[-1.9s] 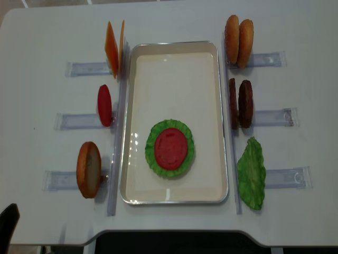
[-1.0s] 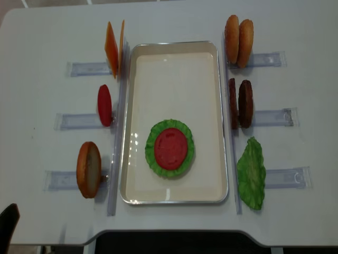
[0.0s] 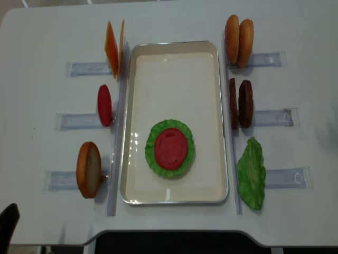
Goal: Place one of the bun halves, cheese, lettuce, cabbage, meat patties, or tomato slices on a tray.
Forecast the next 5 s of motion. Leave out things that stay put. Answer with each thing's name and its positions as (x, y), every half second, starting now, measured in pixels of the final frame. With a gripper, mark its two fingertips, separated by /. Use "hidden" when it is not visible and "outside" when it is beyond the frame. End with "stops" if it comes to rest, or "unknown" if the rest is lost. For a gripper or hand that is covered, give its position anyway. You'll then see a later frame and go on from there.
right gripper: outside outside (284, 50)/(316, 55) (258, 69)/(289, 71) (236, 79)/(265, 80) (220, 85)/(247, 86) (218, 95)/(244, 94) (216, 104)/(241, 102) (222, 101)/(242, 100) (225, 101)/(240, 100) (231, 101)/(240, 100)

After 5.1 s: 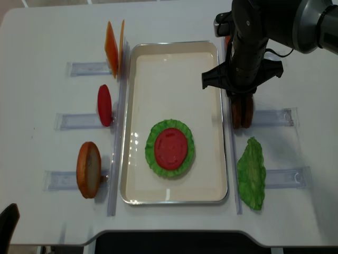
brown meat patty: (236, 104) (237, 101) (224, 88) (198, 106) (172, 125) (163, 133) (164, 135) (166, 137) (168, 137) stops
right gripper: (232, 101)/(240, 100) (234, 95)/(241, 95) (223, 84)/(230, 83) (198, 102)/(204, 104) (174, 121)/(178, 125) (165, 129)/(169, 134) (167, 131)/(171, 135) (169, 132)/(173, 135) (171, 131)/(175, 135) stops

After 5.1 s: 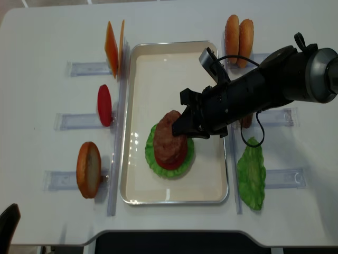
right gripper: (173, 132)/(176, 135) (173, 133)/(177, 136) (173, 133)/(180, 138) (174, 131)/(186, 137) (179, 125)/(197, 132) (185, 119)/(207, 127) (206, 109)/(233, 114) (230, 97)/(262, 98) (267, 86)/(299, 86) (301, 79)/(330, 81) (320, 94)/(337, 95)

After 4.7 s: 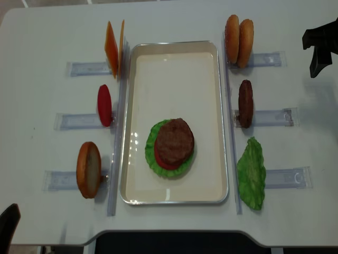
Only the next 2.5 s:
right gripper: (312, 78)/(337, 79) (324, 101)/(337, 102) outside outside outside outside

